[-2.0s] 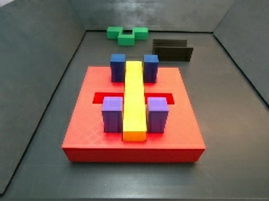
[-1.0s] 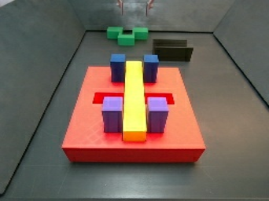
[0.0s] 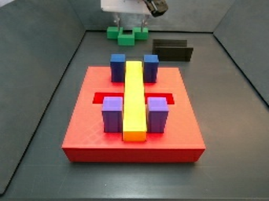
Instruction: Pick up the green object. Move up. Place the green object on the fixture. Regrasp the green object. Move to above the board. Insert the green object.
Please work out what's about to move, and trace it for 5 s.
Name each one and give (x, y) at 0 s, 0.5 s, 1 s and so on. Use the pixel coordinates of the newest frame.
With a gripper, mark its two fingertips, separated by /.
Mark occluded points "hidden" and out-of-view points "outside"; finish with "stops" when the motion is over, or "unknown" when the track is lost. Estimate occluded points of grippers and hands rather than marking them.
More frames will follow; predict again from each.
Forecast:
green arch-shaped block: (127, 36) (127, 36) (127, 36) (127, 36) (127, 36) (127, 36) (127, 31) (126, 26) (125, 22) (130, 19) (147, 4)
gripper: (141, 31)/(119, 29) (139, 37)/(118, 35) (137, 37)/(116, 36) (137, 41)/(115, 39) (130, 40)/(120, 39) (130, 40)/(121, 39) (131, 39)/(122, 39) (130, 38)/(121, 37) (129, 27)/(119, 26) (135, 22)/(125, 22) (152, 6)/(141, 7)

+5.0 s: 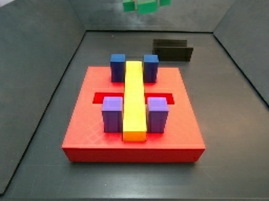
green arch-shaped block: (147, 4) (157, 0) (162, 2) (170, 12) (175, 21) (177, 30) (178, 37) (177, 39) (177, 42) stops
gripper: (152, 6)/(141, 7) outside outside (180, 12)/(167, 12) (185, 14)/(172, 14) (189, 30)/(177, 30) (188, 35)/(176, 34) (186, 40)/(174, 39) (199, 33)/(171, 32) (211, 23)/(180, 24) (220, 31)/(186, 33)

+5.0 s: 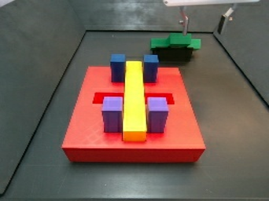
gripper: (220, 31)/(186, 33) (219, 18)/(188, 22) (216, 15)/(184, 20) (210, 23)/(179, 29) (199, 20)/(171, 28) (202, 14)/(172, 19) (204, 26)/(174, 26) (204, 34)/(175, 30) (198, 37)/(170, 34) (193, 43)/(166, 40) (193, 41)/(167, 39)

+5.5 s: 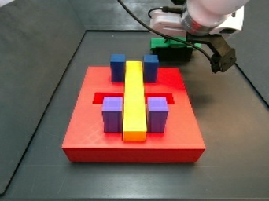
green arch-shaped block: (177, 42) (177, 41) (177, 40) (179, 39) (185, 21) hidden hidden hidden hidden hidden hidden
gripper: (192, 43)/(166, 40) (185, 42)/(173, 40) (185, 42)/(174, 41) (187, 41)/(175, 39) (194, 20)/(181, 19) outside outside outside outside outside outside

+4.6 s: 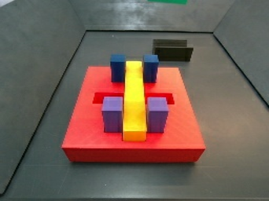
green arch-shaped block: hidden hidden (146, 47) (144, 48) (138, 51) (136, 53) (139, 57) (140, 62) (141, 62) (136, 61) (133, 62)
gripper: outside outside (162, 29)/(138, 25) (160, 35)/(136, 32) (150, 35)/(127, 33) (149, 36)/(126, 35) (152, 44)/(129, 44) (150, 48)/(128, 49) (153, 44)/(132, 46) (144, 43)/(122, 45) (143, 46)/(120, 48)

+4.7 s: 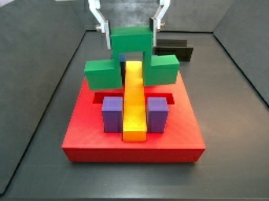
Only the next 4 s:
green arch-shaped block: (132, 62) (134, 63) (138, 60) (142, 58) (140, 60) (135, 65) (136, 72) (136, 77) (135, 81)
gripper: (143, 44)/(120, 46) (145, 46)/(121, 48) (158, 46)/(135, 48) (155, 41)/(132, 42) (150, 45)/(127, 46) (145, 51)/(123, 52) (147, 58)/(125, 58) (144, 65)/(123, 65) (144, 69)/(123, 69)

